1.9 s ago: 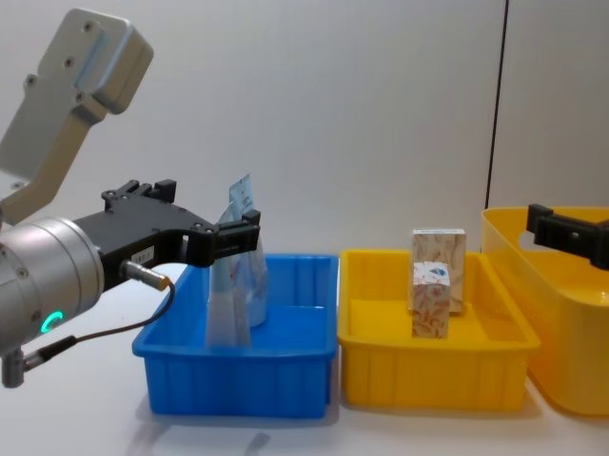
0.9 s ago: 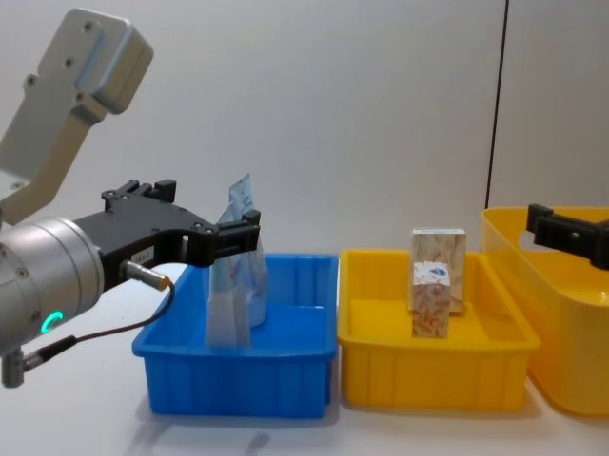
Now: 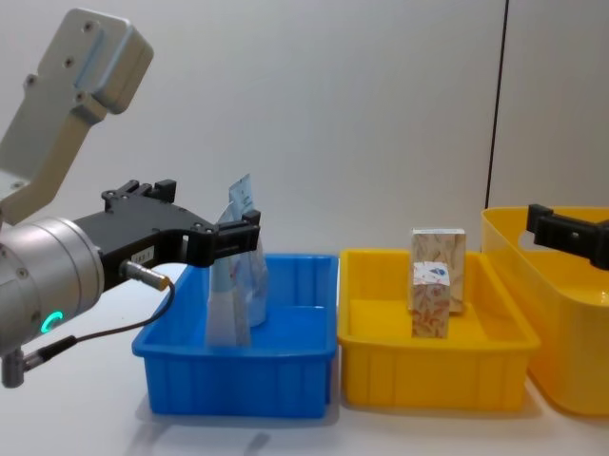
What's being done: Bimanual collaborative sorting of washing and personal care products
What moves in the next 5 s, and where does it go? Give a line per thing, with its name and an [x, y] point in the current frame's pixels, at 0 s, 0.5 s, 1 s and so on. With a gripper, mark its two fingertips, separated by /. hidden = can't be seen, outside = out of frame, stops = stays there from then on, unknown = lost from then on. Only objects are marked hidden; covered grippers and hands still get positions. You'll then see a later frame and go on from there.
light blue cleanser tube: [227, 283] [227, 283] [227, 283] [227, 283] [227, 283] [227, 283] [227, 283] [226, 281] [229, 272] [249, 227] [288, 166]
left gripper: [168, 191]/[254, 229] [168, 191]/[253, 228] [158, 209]/[244, 240] [174, 240]/[257, 267] [182, 261]/[260, 282] [183, 275]/[258, 291] [193, 278]/[262, 290] [213, 283]/[251, 289] [220, 272]/[250, 276] [244, 222]/[269, 225] [292, 160]/[312, 160]

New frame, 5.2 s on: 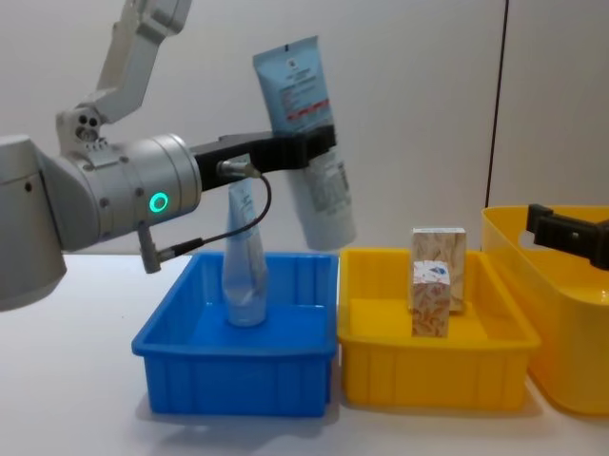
light blue cleanser tube: [305, 144] [347, 138] [389, 132] [411, 130] [415, 130] [417, 130] [417, 130] [417, 131] [420, 137] [446, 136] [537, 117]
left gripper: [314, 139]/[332, 137] [361, 133]/[377, 130] [408, 127]/[422, 123] [432, 124]/[445, 120] [436, 124]/[450, 120] [438, 124]/[452, 120] [438, 124]/[452, 120] [437, 125]/[453, 120] [429, 127]/[460, 118] [413, 132]/[470, 117] [410, 129]/[472, 117]
right gripper: [532, 220]/[607, 204] [520, 216]/[599, 203] [507, 212]/[590, 201] [475, 206]/[555, 197] [441, 204]/[518, 186] [416, 208]/[491, 174] [389, 217]/[470, 177] [381, 221]/[457, 185] [386, 219]/[442, 193] [417, 212]/[471, 187] [508, 183]/[557, 162]

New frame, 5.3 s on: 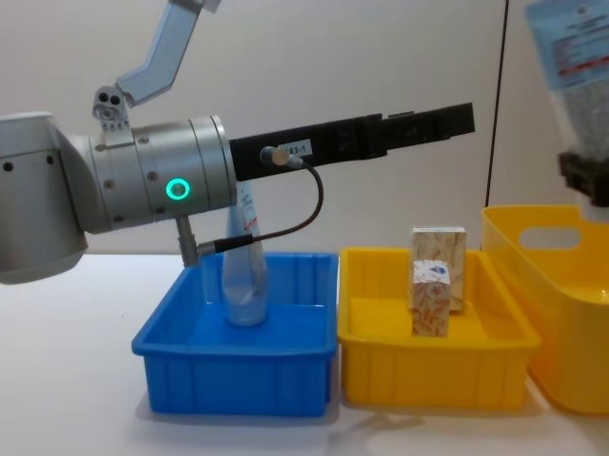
left gripper: [409, 127]/[473, 118] [409, 127]/[473, 118] [409, 127]/[473, 118] [409, 127]/[473, 118] [409, 127]/[473, 118] [409, 127]/[473, 118] [409, 127]/[473, 118] [382, 147]/[447, 146] [354, 167]/[422, 175] [318, 186]/[388, 202] [266, 198]/[340, 222]
right gripper: [562, 165]/[607, 147] outside outside outside outside [607, 231]/[607, 217] [605, 199]/[607, 188] [587, 194]/[607, 183] [569, 189]/[607, 178] [545, 201]/[607, 188] [531, 220]/[607, 204]

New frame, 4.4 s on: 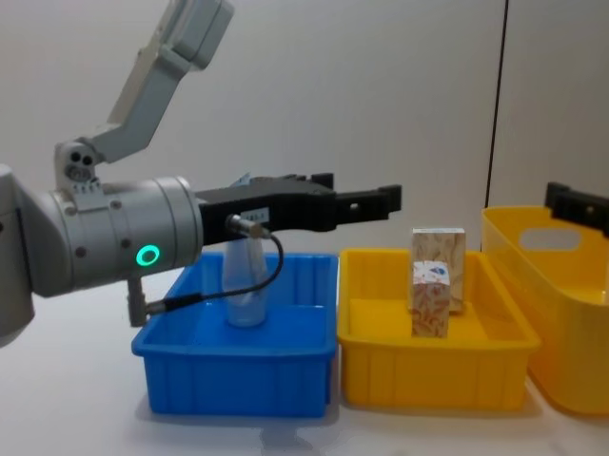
left gripper: [328, 183]/[398, 198] [277, 198]/[349, 219] [223, 199]/[302, 230] [196, 195]/[278, 229] [168, 191]/[254, 229] stops
right gripper: [549, 197]/[607, 183] [531, 219]/[607, 204] [532, 220]/[607, 204] [502, 235]/[584, 218] [473, 249]/[559, 233] [440, 264]/[526, 249] [408, 279]/[492, 266] [390, 287]/[474, 275] [383, 291]/[465, 279] [383, 293]/[459, 281] [396, 293]/[447, 283]

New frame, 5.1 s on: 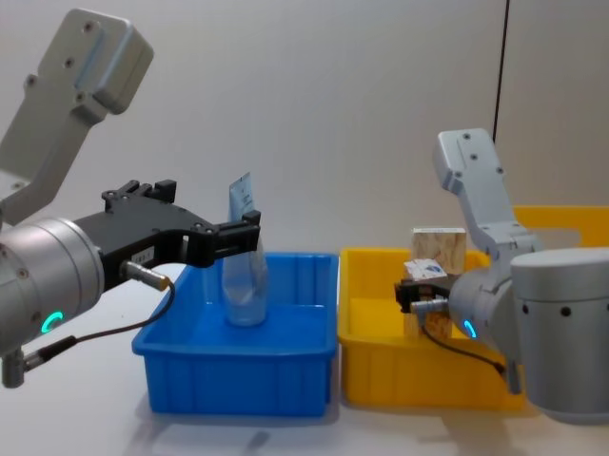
small orange floral carton: [426, 304] [422, 290] [431, 215] [474, 122] [546, 144] [604, 178] [605, 216] [605, 248] [607, 299] [602, 308] [603, 309]
right gripper: [400, 293]/[444, 283] [400, 274]/[443, 265] [412, 198]/[453, 192] [462, 103]/[500, 101] [543, 113]/[562, 112] [607, 138]/[607, 138] [607, 182]/[607, 182] [603, 206]/[607, 204] [590, 213]/[607, 209] [578, 206]/[607, 200] [566, 168]/[607, 163]

